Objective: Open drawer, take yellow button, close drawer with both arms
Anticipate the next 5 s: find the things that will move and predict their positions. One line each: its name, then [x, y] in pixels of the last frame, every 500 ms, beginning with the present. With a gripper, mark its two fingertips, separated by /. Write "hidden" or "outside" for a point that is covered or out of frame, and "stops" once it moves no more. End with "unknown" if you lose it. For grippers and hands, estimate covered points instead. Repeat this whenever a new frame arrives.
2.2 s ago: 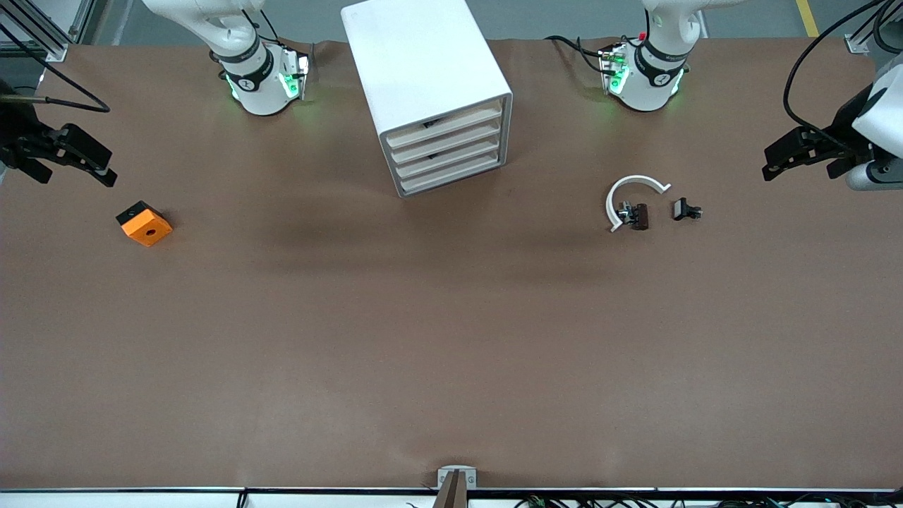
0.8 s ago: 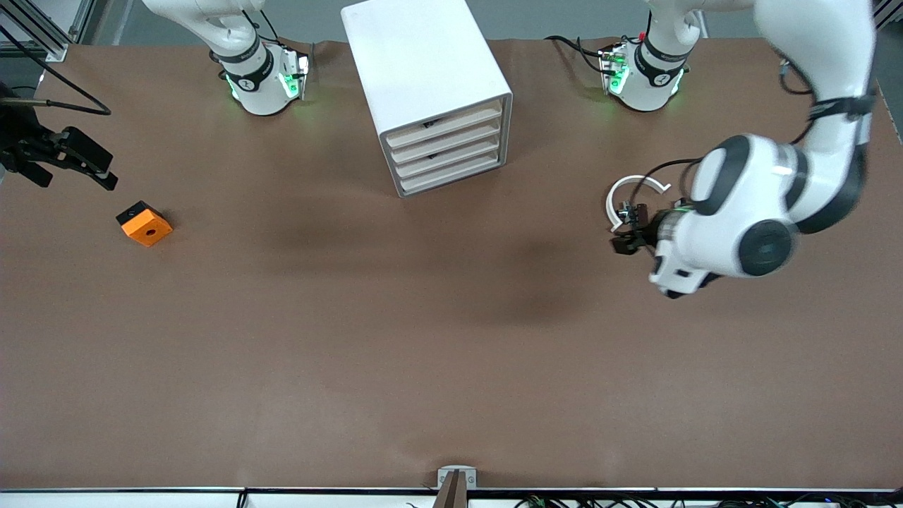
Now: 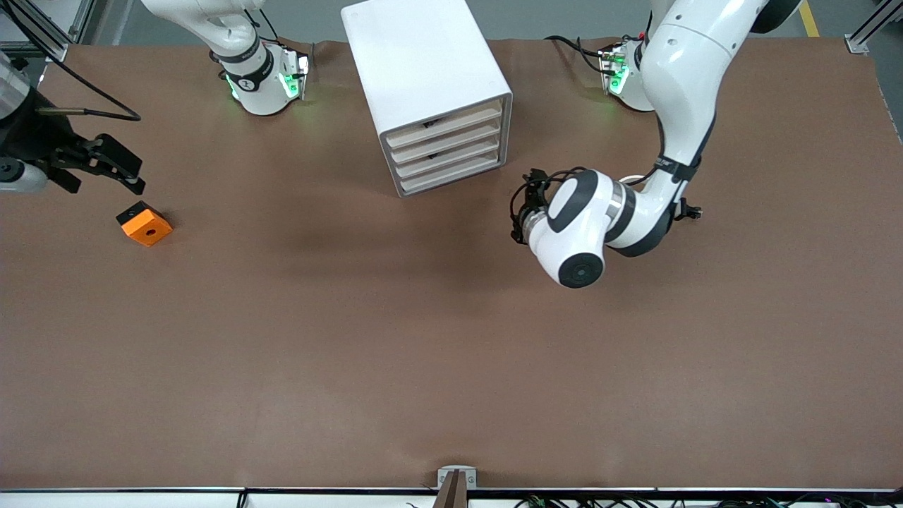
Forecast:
white drawer: [429, 72] [429, 72] [429, 72] [429, 72] [429, 72] [429, 73] [431, 79] [439, 101] [448, 125] [451, 132] [453, 137]
yellow push button with black body: hidden hidden hidden hidden hidden hidden [440, 120] [447, 136] [455, 155] [459, 157] [461, 159]
robot's left gripper: [513, 213]/[524, 177] [498, 182]/[504, 147] [477, 162]/[477, 129] [471, 155]/[470, 126] [459, 138]/[459, 120] [454, 129]/[454, 117] [453, 124]/[453, 119] [466, 157]/[466, 152] [472, 170]/[472, 165] [475, 178]/[475, 173] [479, 195]/[478, 173]
robot's right gripper: [82, 188]/[141, 189] [141, 170]/[196, 179] [171, 164]/[223, 176] [229, 145]/[277, 163] [242, 147]/[290, 166] [251, 147]/[299, 166] [265, 145]/[312, 167] [318, 138]/[358, 167] [398, 145]/[434, 174] [419, 157]/[452, 186] [425, 160]/[457, 188]

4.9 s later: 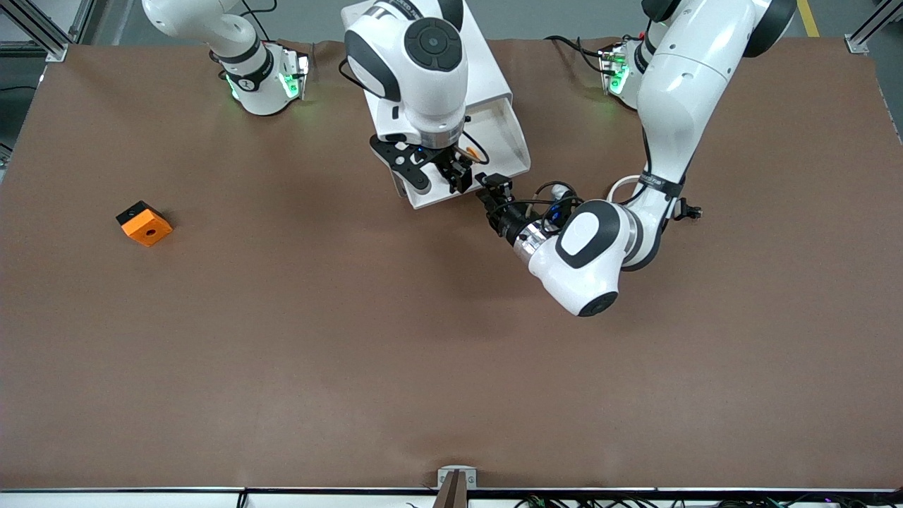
yellow push button with black body: [461, 159] hidden hidden hidden hidden [426, 176] [348, 195] [228, 224] [188, 245] [181, 253] [181, 258]
robot's left gripper: [478, 189]/[477, 175] [493, 223]/[491, 187] [559, 275]/[560, 234] [607, 278]/[632, 242] [619, 275]/[655, 247] [619, 274]/[656, 248] [606, 270]/[644, 247] [591, 262]/[633, 246] [553, 234]/[595, 226] [494, 218]/[534, 211] [462, 205]/[501, 194]
robot's right gripper: [420, 160]/[452, 188] [432, 157]/[464, 184] [441, 150]/[474, 174] [445, 160]/[465, 175] [447, 164]/[465, 179] [435, 173]/[449, 185] [306, 191]/[326, 198] [204, 233]/[226, 235] [178, 257]/[198, 258] [162, 264]/[180, 265] [167, 268]/[184, 269]

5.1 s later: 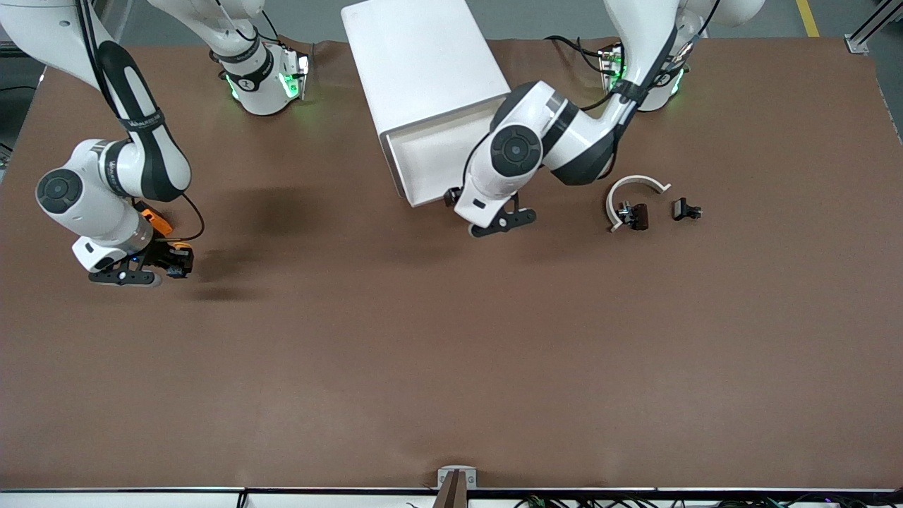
white drawer: [451, 134] [440, 105] [430, 75] stops
yellow push button with black body: [181, 258] [196, 262] stops
robot's left gripper: [458, 201]/[496, 191] [435, 172]/[472, 163] [425, 150]/[463, 142] [424, 146]/[461, 137] [464, 211]/[500, 193] [547, 265]/[585, 243] [667, 247]/[712, 229] [740, 230]/[792, 219] [777, 197]/[833, 189] [776, 168]/[835, 165] [751, 156]/[812, 155]
robot's right gripper: [169, 268]/[186, 268] [186, 269]/[202, 270] [187, 269]/[206, 269] [163, 280]/[200, 282] [141, 269]/[184, 269] [122, 250]/[173, 250] [111, 241]/[165, 241] [104, 229]/[159, 228] [86, 225]/[143, 225] stops

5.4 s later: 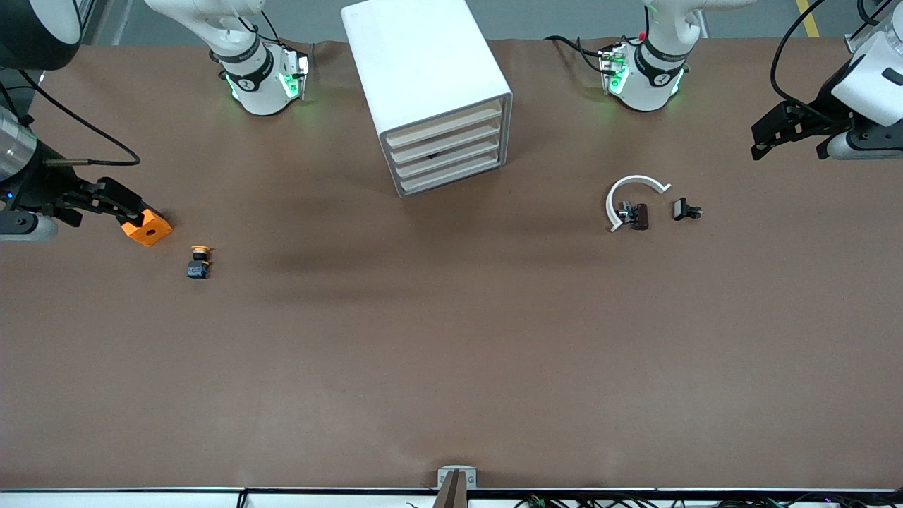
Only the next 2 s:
robot's left gripper: [755, 156]/[816, 155] [754, 155]/[815, 154] [751, 155]/[811, 154] [771, 177]/[830, 173] [772, 184]/[832, 181]
robot's right gripper: [82, 221]/[139, 221] [45, 201]/[104, 204] stops

